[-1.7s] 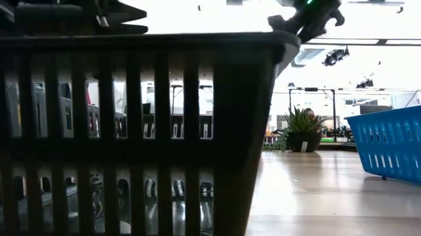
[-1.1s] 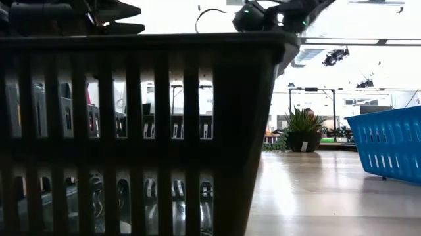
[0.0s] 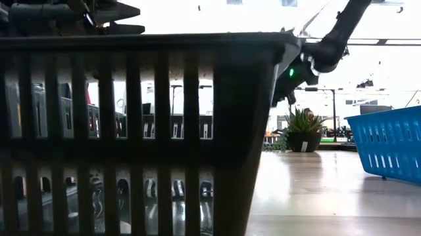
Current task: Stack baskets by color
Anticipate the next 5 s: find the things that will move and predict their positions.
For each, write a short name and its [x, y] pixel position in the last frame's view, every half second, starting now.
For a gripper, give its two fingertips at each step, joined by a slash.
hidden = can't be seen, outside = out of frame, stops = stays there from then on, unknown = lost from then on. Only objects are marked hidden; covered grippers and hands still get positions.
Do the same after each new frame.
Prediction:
blue plastic basket: [407, 144] [407, 144] [407, 144] [407, 144] [392, 129] [374, 110] [327, 101] [281, 91] [253, 85] hidden hidden
robot's left gripper: [147, 16]/outside [147, 19]/[143, 4] [147, 20]/[144, 5] [147, 21]/[144, 6] [147, 23]/[144, 9] [147, 24]/[144, 10] [147, 25]/[143, 10] [147, 28]/[143, 13] [146, 39]/[144, 27] [148, 14]/[144, 3] [161, 41]/[158, 32]
robot's right gripper: [250, 110]/[250, 110] [263, 63]/[263, 64] [350, 73]/[342, 89] [394, 111]/[372, 126] [415, 145]/[386, 152] [341, 95]/[339, 96] [260, 33]/[260, 33] [266, 55]/[266, 55] [259, 63]/[259, 63] [250, 83]/[250, 83] [244, 101]/[244, 101]

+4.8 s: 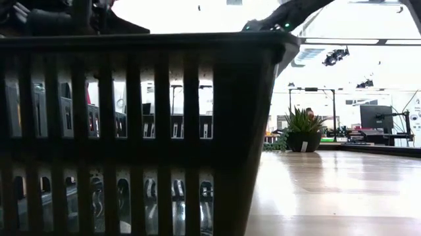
robot's left gripper: [156, 30]/[152, 20] [163, 46]/[160, 38] [163, 43]/[160, 35] [163, 44]/[160, 36] [163, 43]/[160, 35] [165, 34]/[162, 26] [165, 30]/[162, 23] [165, 27]/[163, 19] [187, 58]/[188, 54] [194, 108]/[193, 110] [193, 105]/[189, 101]
robot's right gripper: [241, 93]/[241, 93] [243, 104]/[243, 104] [242, 104]/[242, 104] [251, 103]/[250, 102] [270, 91]/[269, 92] [274, 54]/[273, 55] [277, 61]/[277, 62] [287, 59]/[287, 59] [287, 50]/[287, 50] [288, 55]/[288, 55] [288, 57]/[288, 57]

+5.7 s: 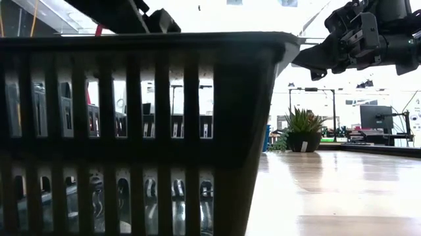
black plastic basket: [125, 139] [125, 139] [124, 139] [121, 139] [118, 142] [186, 134] [214, 78] [209, 106] [207, 108] [205, 122] [205, 125]
robot's left gripper: [173, 41]/[152, 20] [190, 86]/[174, 77] [174, 114]/[157, 105] [160, 118]/[148, 113] [161, 121]/[161, 121] [183, 105]/[183, 105] [199, 62]/[199, 62] [199, 86]/[199, 86] [199, 89]/[199, 89] [199, 103]/[199, 103] [199, 104]/[199, 104]
robot's right gripper: [288, 57]/[288, 57] [288, 56]/[288, 56] [288, 58]/[288, 58] [288, 58]/[288, 58] [288, 58]/[288, 59] [288, 62]/[288, 62] [288, 61]/[288, 61] [289, 64]/[289, 64] [289, 66]/[289, 66] [289, 68]/[289, 68] [289, 70]/[289, 70]

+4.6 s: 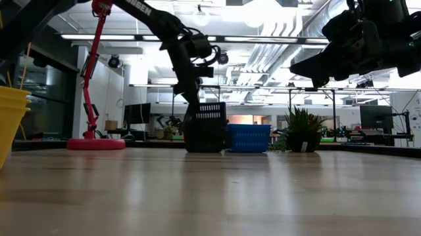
black plastic basket: [205, 125] [205, 125] [203, 139] stops
robot's left gripper: [199, 104]/[199, 104] [200, 104]/[200, 104] [199, 103]/[198, 104] [207, 81]/[211, 81] [228, 44]/[231, 38] [201, 8]/outside [184, 12]/outside [183, 18]/[179, 6] stops
robot's right gripper: [289, 68]/[289, 68] [288, 71]/[288, 71] [288, 72]/[288, 72] [288, 70]/[288, 70] [288, 67]/[288, 67] [289, 54]/[289, 54] outside outside/[341, 21] outside outside outside

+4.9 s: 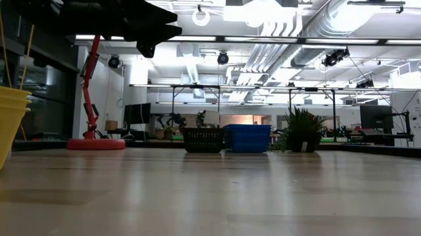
black plastic basket: hidden hidden hidden hidden [276, 63] [224, 78] [205, 97] [208, 116] [211, 120] [211, 125] [210, 131]
robot's left gripper: [183, 18]/[179, 6] [184, 14]/[179, 2] [184, 14]/[179, 1] [184, 14]/[179, 2] [164, 24]/[161, 14] [162, 23]/[160, 15] [163, 21]/[162, 14] stops
robot's right gripper: outside outside outside outside [265, 57]/[265, 57] [218, 74]/[218, 74] [197, 98]/[197, 98] [203, 117]/[203, 117] stops

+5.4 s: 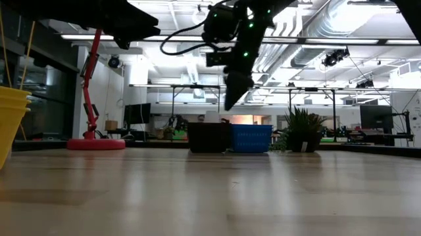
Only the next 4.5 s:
robot's left gripper: [162, 20]/[161, 11] [160, 27]/[158, 18] [160, 27]/[158, 18] [169, 26]/[168, 17] [165, 29]/[165, 21] [131, 28]/[131, 27] [118, 38]/[118, 38] [118, 46]/[118, 46] [117, 52]/[117, 52] [117, 65]/[117, 65]
robot's right gripper: [225, 110]/[225, 106] [254, 106]/[253, 106] [277, 80]/[277, 80] [287, 61]/[287, 61] [296, 51]/[296, 51] [306, 49]/[306, 49] [321, 46]/[321, 46] [328, 35]/[328, 35] [322, 54]/[322, 54] [322, 67]/[322, 67]

